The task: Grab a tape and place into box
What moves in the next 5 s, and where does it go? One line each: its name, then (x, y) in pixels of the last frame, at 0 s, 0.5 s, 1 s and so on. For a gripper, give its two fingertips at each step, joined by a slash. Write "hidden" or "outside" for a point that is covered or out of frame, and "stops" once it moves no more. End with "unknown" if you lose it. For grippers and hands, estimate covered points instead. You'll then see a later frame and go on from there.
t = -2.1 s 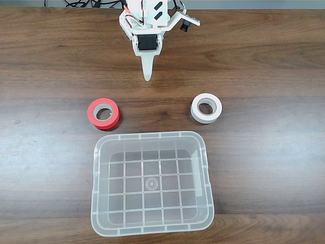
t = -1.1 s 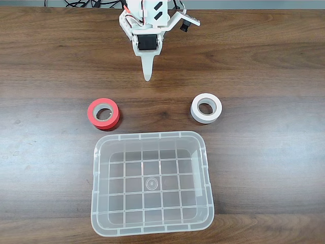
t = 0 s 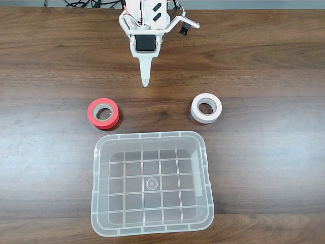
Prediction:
red tape roll: (104, 114) (104, 114) (104, 114) (104, 114) (104, 114) (104, 114) (100, 114) (100, 111) (98, 98) (116, 123) (134, 148)
gripper: (145, 89)/(145, 89) (136, 82)/(136, 82) (115, 81)/(115, 81) (103, 91)/(103, 91) (106, 94)/(105, 96) (102, 99)/(98, 112) (101, 103)/(99, 110) (101, 103)/(100, 107) (101, 90)/(101, 94) (119, 71)/(119, 73) (137, 130)/(137, 133)

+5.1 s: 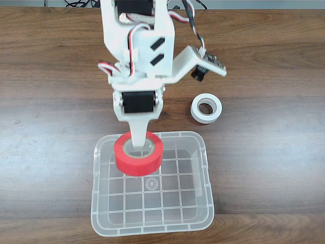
red tape roll: (138, 154) (146, 179) (148, 186) stops
gripper: (137, 143)/(137, 147) (147, 168)/(147, 171) (152, 173)/(155, 183) (153, 177)/(155, 187) (156, 113)/(156, 113) (158, 43)/(158, 43) (154, 67)/(154, 67) (154, 82)/(154, 82) stops

